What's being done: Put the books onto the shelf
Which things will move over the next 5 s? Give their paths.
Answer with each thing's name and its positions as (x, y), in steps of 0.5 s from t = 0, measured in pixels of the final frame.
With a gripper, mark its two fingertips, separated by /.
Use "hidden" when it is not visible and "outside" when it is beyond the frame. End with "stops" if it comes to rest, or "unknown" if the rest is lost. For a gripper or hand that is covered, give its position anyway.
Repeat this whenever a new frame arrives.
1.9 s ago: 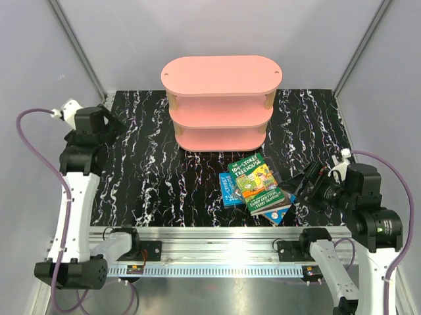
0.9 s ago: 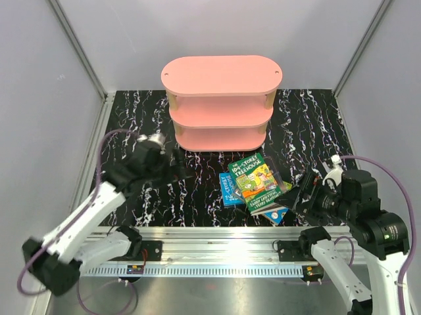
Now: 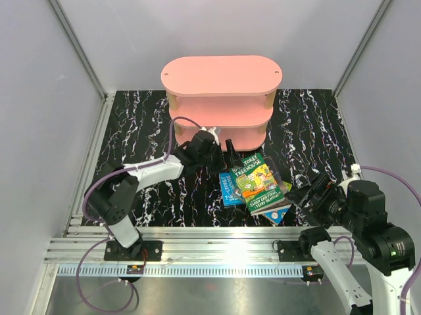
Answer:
dark green Treehouse book: (257, 182) (263, 184) (255, 187) (242, 194) (231, 204) (222, 216) (218, 222) (218, 222) (219, 222) (223, 218) (221, 181)
robot's left gripper: (227, 170)/(243, 165) (239, 167)/(243, 166) (233, 166)/(235, 166) (214, 179)/(229, 173) (220, 188)/(235, 184) (212, 203)/(227, 200) (204, 206)/(221, 207) (201, 211)/(217, 214) (213, 209)/(223, 213) (220, 210)/(222, 211) (202, 188)/(205, 190)
robot's right gripper: (287, 194)/(303, 208) (289, 193)/(305, 207) (289, 194)/(306, 207) (288, 197)/(305, 210) (288, 197)/(305, 210) (262, 217)/(277, 229) (256, 207)/(271, 220) (221, 224)/(241, 228) (239, 228)/(257, 237) (257, 225)/(272, 238) (268, 214)/(283, 225)

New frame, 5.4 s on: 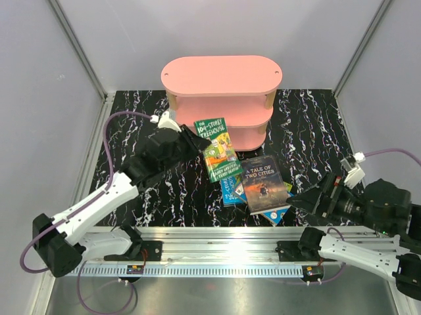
dark green Treehouse book: (218, 149) (214, 129) (211, 112) (215, 110) (219, 107) stops
robot's left gripper: (206, 143)/(209, 141) (207, 122)/(209, 118) (197, 116)/(198, 111) (197, 112)/(199, 92) (215, 117)/(217, 95) (210, 124)/(214, 102) (216, 134)/(228, 115) (229, 165)/(248, 160) (239, 175)/(257, 173) (244, 174)/(259, 172) (255, 172)/(256, 171)
robot's right gripper: (287, 199)/(301, 205) (299, 192)/(313, 197) (283, 180)/(305, 182) (272, 183)/(297, 179) (279, 185)/(303, 181) (281, 188)/(305, 185) (266, 197)/(291, 193) (264, 187)/(287, 193) (265, 191)/(286, 200) stops

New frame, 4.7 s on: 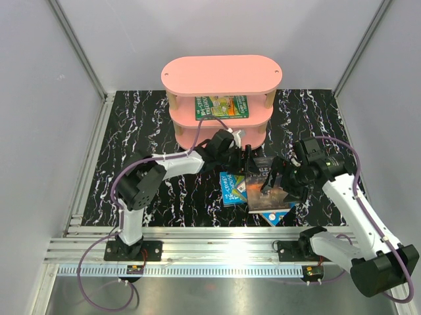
dark Tale of Two Cities book: (266, 184) (265, 185) (256, 173) (252, 155) (252, 134) (249, 119) (244, 112) (224, 107) stops
robot's left gripper: (247, 174)/(259, 172) (255, 172)/(256, 171) (243, 159)/(245, 159) (233, 140)/(235, 139) (238, 129)/(240, 127) (240, 110)/(241, 109) (226, 108)/(227, 106) (207, 105)/(208, 103) (207, 106)/(208, 103) (208, 111)/(209, 108) (207, 112)/(208, 109)
robot's right gripper: (262, 190)/(283, 200) (264, 191)/(284, 200) (265, 187)/(286, 196) (269, 193)/(289, 200) (275, 193)/(294, 193) (273, 191)/(294, 189) (272, 191)/(293, 188) (271, 190)/(293, 186) (271, 190)/(293, 187) (270, 191)/(292, 189) (269, 192)/(291, 191)

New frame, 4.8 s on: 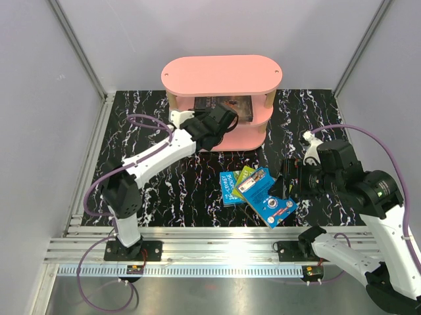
robot's left gripper: (207, 113)/(207, 110) (208, 122)/(212, 108) (205, 124)/(209, 105) (189, 124)/(193, 103) (163, 142)/(173, 124) (211, 173)/(229, 170) (235, 169)/(252, 168) (233, 171)/(249, 171) (229, 176)/(246, 176) (228, 178)/(245, 178) (231, 177)/(248, 175)
robot's right gripper: (270, 191)/(292, 190) (269, 192)/(291, 193) (269, 194)/(291, 196) (270, 198)/(291, 201) (264, 205)/(286, 210) (264, 209)/(285, 219) (268, 207)/(287, 222) (265, 211)/(279, 229) (269, 197)/(281, 215) (275, 200)/(279, 207) (278, 201)/(279, 203)

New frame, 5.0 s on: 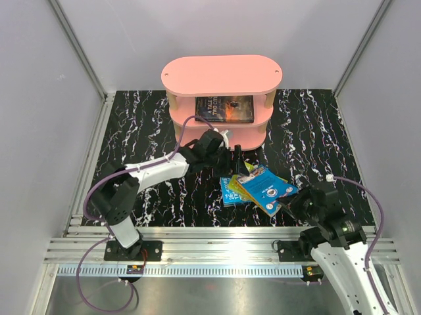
dark Tale of Two Cities book: (224, 108) (224, 108) (224, 108) (224, 108) (224, 108) (224, 108) (224, 106) (224, 103) (223, 101) stops
blue book with yellow spine: (267, 190) (266, 184) (257, 181) (250, 182) (235, 175) (216, 158) (218, 142) (221, 128) (223, 131) (225, 136) (225, 136)
robot's left gripper: (232, 176)/(249, 174) (233, 179)/(247, 175) (235, 181)/(246, 174) (233, 173)/(234, 172) (210, 168)/(212, 167) (191, 151)/(192, 150) (196, 141)/(197, 139) (199, 122)/(200, 121) (205, 126)/(209, 120) (199, 135)/(205, 128) (179, 128)/(186, 119)
robot's right gripper: (278, 201)/(280, 203) (280, 192)/(282, 194) (270, 188)/(272, 190) (270, 190)/(272, 192) (263, 176)/(278, 186) (270, 174)/(289, 181) (275, 173)/(297, 179) stops

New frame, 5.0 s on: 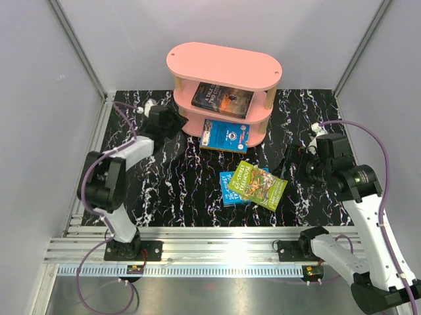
blue book with yellow spine: (225, 136) (225, 136) (225, 136) (225, 136) (225, 136) (225, 136) (226, 131) (228, 125) stops
robot's left gripper: (178, 128)/(186, 119) (200, 147)/(200, 147) (226, 147)/(226, 147) (227, 144)/(227, 144) (224, 140)/(224, 140) (221, 155)/(221, 155) (223, 149)/(223, 149) (226, 140)/(226, 140) (206, 143)/(206, 143) (199, 141)/(207, 134) (220, 154)/(229, 150)
robot's right gripper: (275, 173)/(297, 178) (276, 176)/(298, 180) (279, 179)/(302, 184) (282, 179)/(305, 183) (281, 178)/(305, 181) (281, 178)/(305, 181) (281, 178)/(305, 181) (281, 178)/(304, 181) (281, 177)/(304, 180) (274, 179)/(297, 182) (263, 189)/(283, 200)

